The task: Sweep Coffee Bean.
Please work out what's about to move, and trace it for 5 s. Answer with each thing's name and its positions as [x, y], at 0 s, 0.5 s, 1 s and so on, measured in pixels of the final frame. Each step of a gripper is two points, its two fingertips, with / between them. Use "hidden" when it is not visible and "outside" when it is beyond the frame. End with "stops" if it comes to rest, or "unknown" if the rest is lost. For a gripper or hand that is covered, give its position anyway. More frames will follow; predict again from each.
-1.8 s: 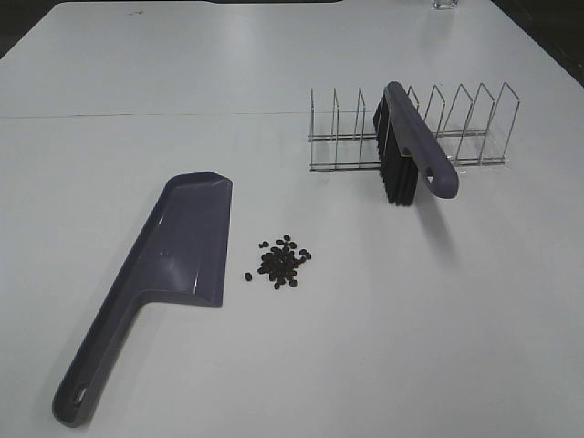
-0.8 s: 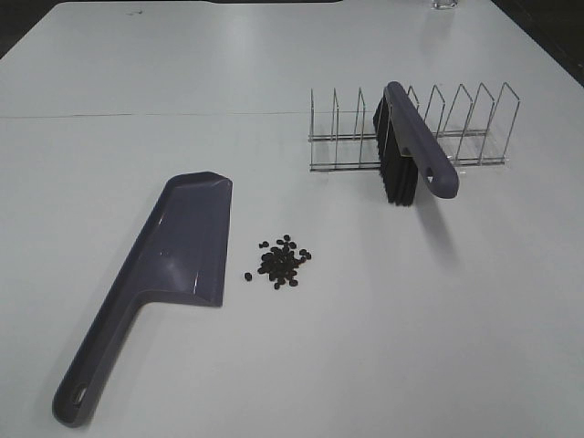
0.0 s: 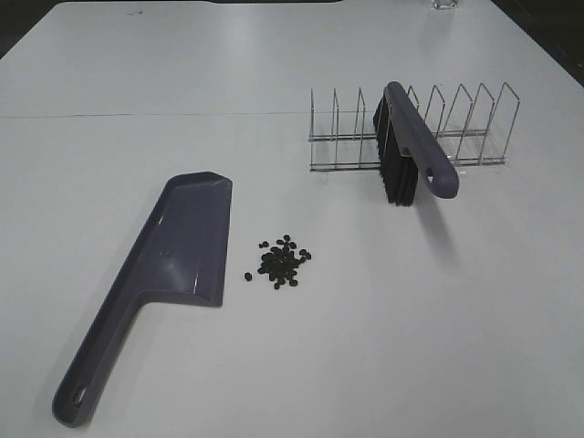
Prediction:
left gripper: outside outside outside outside outside [35, 317]/[82, 328] [44, 323]/[108, 333] [55, 332]/[140, 339] [77, 335]/[137, 341] [90, 333]/[124, 339] [89, 333]/[124, 339]

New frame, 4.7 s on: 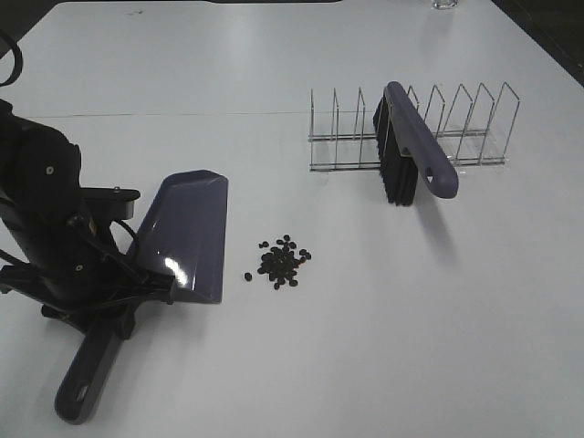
purple dustpan: [159, 273] [159, 274] [140, 261] [113, 240] [104, 235] [103, 238] [101, 242] [98, 245] stops
purple brush with black bristles: [409, 146] [409, 146] [409, 146] [409, 146] [409, 146] [409, 146] [409, 146] [409, 146] [409, 146] [412, 148] [438, 131]
left gripper: [90, 333]/[125, 339] [88, 332]/[122, 339] [62, 324]/[96, 331] [24, 311]/[57, 318] [9, 308]/[43, 315] [7, 309]/[42, 317] [4, 312]/[39, 321] [2, 314]/[35, 322] [1, 314]/[33, 322] [0, 312]/[31, 321] [0, 318]/[31, 326]
right gripper: outside outside outside outside outside outside [403, 118]/[480, 125] [373, 149]/[439, 150] [376, 160]/[431, 153] [393, 160]/[423, 153] [417, 146]/[445, 138]

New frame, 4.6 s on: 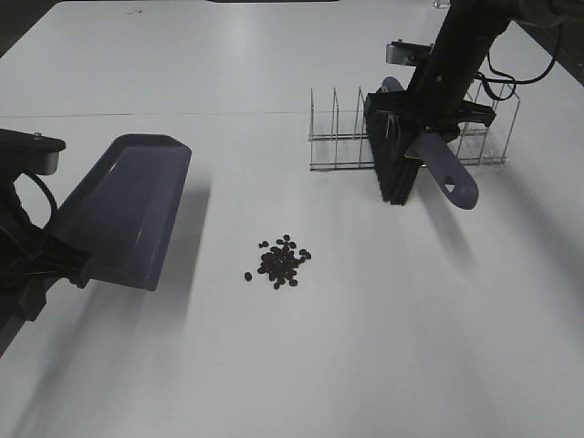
purple dustpan: [97, 244] [95, 247] [107, 261] [133, 287] [144, 296] stops
purple brush with black bristles: [412, 148] [444, 127] [469, 125] [482, 137] [482, 172] [472, 237] [381, 287] [279, 296] [226, 283] [216, 236] [264, 204]
dark coffee beans: [280, 262] [280, 262] [280, 262] [280, 262] [280, 262] [280, 262] [280, 262] hidden hidden [160, 268] [156, 269]
left gripper: [0, 312]/[31, 320] [0, 319]/[32, 328] [15, 331]/[49, 340] [46, 347]/[79, 359] [60, 350]/[91, 365] [63, 343]/[93, 360] stops
right gripper: [397, 161]/[422, 153] [421, 142]/[451, 134] [443, 147]/[479, 138] [463, 167]/[498, 154] [464, 197]/[496, 185] [447, 251]/[477, 242] [359, 288]/[391, 280] [247, 295]/[285, 292] [194, 280]/[234, 284] [186, 245]/[228, 247] [242, 213]/[275, 207]

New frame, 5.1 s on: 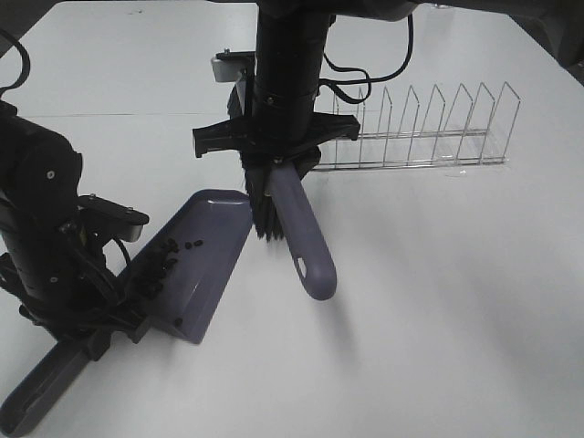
purple brush with black bristles: [278, 196] [328, 207] [417, 235] [443, 227] [469, 218] [465, 198] [446, 174] [440, 165] [436, 161] [435, 158] [438, 157]
left gripper: [65, 343]/[95, 360] [67, 344]/[97, 361] [67, 344]/[97, 361] [68, 348]/[99, 364] [69, 352]/[101, 367] stops
right gripper: [255, 205]/[287, 198] [309, 221]/[338, 213] [394, 251]/[423, 241] [420, 242]/[449, 233] [447, 233]/[475, 224] [445, 213]/[473, 205] [427, 187]/[454, 182] [419, 176]/[448, 172] [415, 172]/[445, 170] [405, 169]/[449, 166] [399, 163]/[457, 159]

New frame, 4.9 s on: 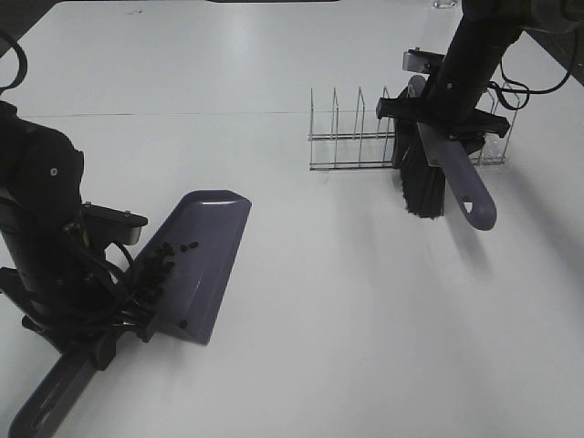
purple dustpan: [151, 297] [151, 297] [151, 297] [177, 256] [208, 232] stops
dark coffee beans: [156, 272] [156, 272] [156, 272] [178, 235] [203, 218] stops
left gripper: [69, 354]/[100, 370] [69, 354]/[100, 370] [69, 354]/[100, 370] [100, 304]/[131, 316] [141, 276]/[169, 287] [137, 275]/[181, 286] [118, 241]/[174, 250] [27, 173]/[72, 181] outside outside outside
right gripper: [395, 168]/[454, 162] [408, 151]/[465, 149] [422, 133]/[476, 136] [434, 94]/[495, 96] [457, 87]/[526, 91] [483, 92]/[558, 99] [527, 138]/[578, 146] outside outside outside outside

